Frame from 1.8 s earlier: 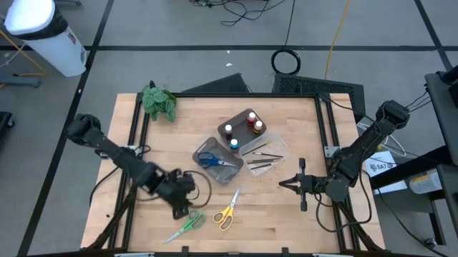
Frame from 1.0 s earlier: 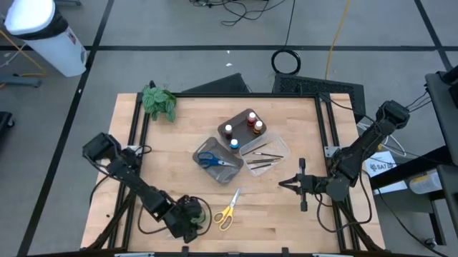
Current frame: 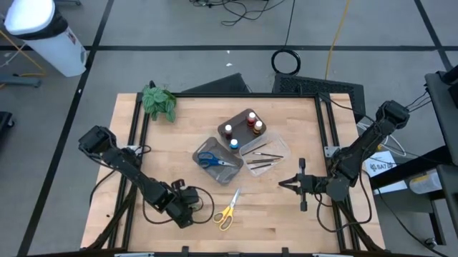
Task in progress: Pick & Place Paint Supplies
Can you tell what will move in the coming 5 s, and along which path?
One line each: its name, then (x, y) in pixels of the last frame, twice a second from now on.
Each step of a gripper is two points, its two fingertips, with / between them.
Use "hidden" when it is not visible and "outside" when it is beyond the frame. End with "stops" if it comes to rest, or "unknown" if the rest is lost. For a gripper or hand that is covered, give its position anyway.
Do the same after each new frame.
green-handled scissors: hidden hidden hidden hidden hidden (190, 209) (191, 200) (193, 196) (195, 196) (203, 206) (203, 206)
robot's left gripper: (192, 201)/(194, 209) (192, 201)/(193, 208) (193, 203)/(194, 210) (194, 201)/(194, 209) (195, 201)/(196, 204) (199, 198)/(199, 198) (202, 188)/(203, 192) (174, 190)/(176, 195) (179, 194)/(179, 194) (187, 203)/(187, 203) (187, 202)/(187, 203)
robot's right gripper: (278, 184)/(278, 184) (278, 183)/(278, 183) (278, 184)/(278, 184) (278, 184)/(278, 184) (278, 184)/(278, 184) (278, 184)/(278, 184) (278, 184)/(278, 184) (278, 185)/(278, 185) (277, 183)/(277, 183) (273, 183)/(273, 183) (263, 195)/(263, 195)

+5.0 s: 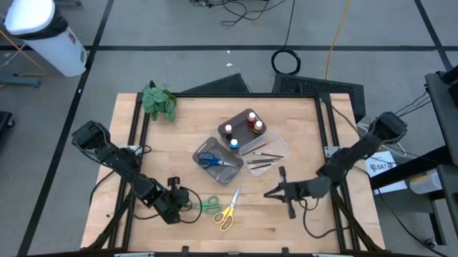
green-handled scissors: (203, 206) (204, 206) (204, 206) (204, 206) (204, 206) (204, 206) (206, 207) (210, 208) (214, 210) stops
yellow-handled scissors: (228, 213) (228, 213) (228, 213) (228, 213) (228, 213) (228, 213) (229, 214) (231, 218) (234, 221) stops
robot's left gripper: (187, 202)/(187, 203) (200, 207)/(200, 208) (214, 201)/(214, 201) (211, 200)/(211, 202) (211, 201)/(211, 203) (199, 207)/(199, 208) (192, 208)/(192, 209) (198, 215)/(198, 216) (200, 212)/(200, 212) stops
robot's right gripper: (263, 195)/(263, 195) (248, 201)/(248, 201) (236, 207)/(236, 206) (218, 212)/(218, 212) (221, 209)/(221, 209) (222, 213)/(222, 213) (220, 213)/(220, 213) (222, 215)/(221, 213) (231, 222)/(226, 212) (229, 217)/(226, 207) (228, 209)/(226, 200)

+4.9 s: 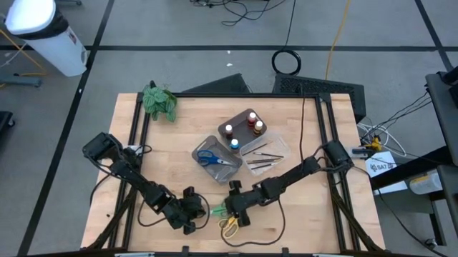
green-handled scissors: (218, 211) (218, 211) (221, 210) (225, 210) (227, 212) (228, 210) (229, 210) (230, 209) (228, 207) (218, 178) (218, 158)
robot's left gripper: (200, 212)/(200, 212) (200, 211)/(200, 212) (201, 209)/(201, 210) (207, 214)/(207, 215) (209, 211)/(209, 211) (209, 209)/(209, 210) (209, 209)/(209, 209) (209, 209)/(209, 209) (215, 215)/(215, 216) (207, 199)/(206, 200) (211, 185)/(211, 187)
robot's right gripper: (226, 211)/(225, 202) (230, 212)/(228, 206) (232, 217)/(229, 211) (232, 211)/(231, 206) (240, 216)/(238, 212) (243, 220)/(241, 215) (243, 219)/(241, 214) (245, 212)/(245, 211) (242, 216)/(242, 215) (228, 192)/(228, 192) (228, 171)/(228, 170)

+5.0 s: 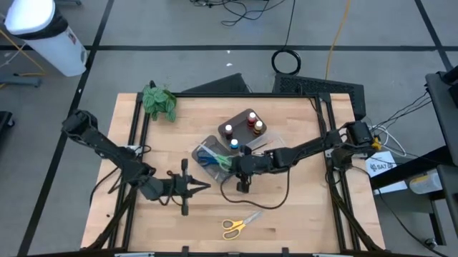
green-handled scissors: (218, 158) (219, 161) (219, 164) (220, 166) stops
yellow-handled scissors: (238, 226) (238, 226) (238, 226) (238, 226) (238, 226) (239, 225) (239, 224) (237, 216) (235, 205) (232, 224) (230, 216)
robot's left gripper: (211, 185)/(211, 187) (212, 179)/(213, 180) (212, 179)/(213, 180) (212, 179)/(212, 180) (215, 191)/(215, 193) (222, 222)/(222, 223) (231, 239)/(231, 241) (231, 239)/(230, 240) (226, 227)/(226, 230) (226, 208)/(226, 219) (222, 223)/(221, 233)
robot's right gripper: (228, 171)/(228, 170) (230, 171)/(230, 171) (231, 173)/(230, 170) (230, 176)/(229, 171) (237, 202)/(235, 196) (253, 221)/(251, 216) (258, 216)/(258, 216) (259, 210)/(259, 210) stops

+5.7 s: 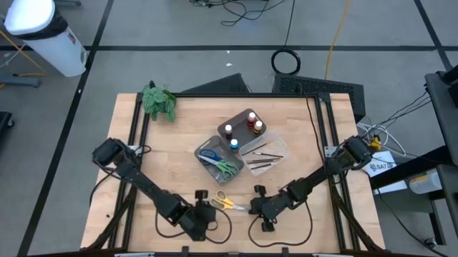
robot's left gripper: (215, 212)/(215, 220) (217, 202)/(217, 210) (216, 203)/(215, 210) (215, 205)/(215, 207) (214, 206)/(214, 206) (214, 206)/(214, 206) (215, 204)/(215, 207) (216, 202)/(216, 206) (216, 202)/(216, 206) (215, 202)/(215, 205) (213, 206)/(213, 208)
robot's right gripper: (260, 205)/(260, 205) (260, 205)/(260, 205) (260, 206)/(260, 206) (260, 206)/(260, 206) (256, 208)/(256, 208) (261, 216)/(261, 216) (258, 213)/(258, 213) (246, 203)/(245, 200) (244, 198)/(244, 198) (252, 198)/(252, 198) (250, 199)/(250, 199)

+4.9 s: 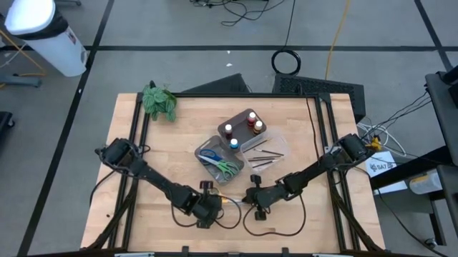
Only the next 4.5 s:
yellow-handled scissors: (225, 198) (223, 209) (217, 178) hidden hidden hidden (215, 163) stops
robot's left gripper: (213, 205)/(213, 206) (213, 214)/(213, 216) (205, 181)/(205, 182) (203, 157)/(203, 158) (202, 157)/(202, 159) (208, 162)/(206, 169) (212, 164)/(209, 175) (187, 145)/(185, 156) (186, 153)/(184, 163) (181, 151)/(179, 161)
robot's right gripper: (252, 198)/(252, 198) (248, 208)/(248, 208) (258, 223)/(258, 222) (259, 223)/(259, 223) (259, 222)/(259, 222) (259, 222)/(259, 222) (264, 223)/(264, 223) (288, 218)/(288, 218) (285, 176)/(285, 176) (290, 158)/(290, 158)

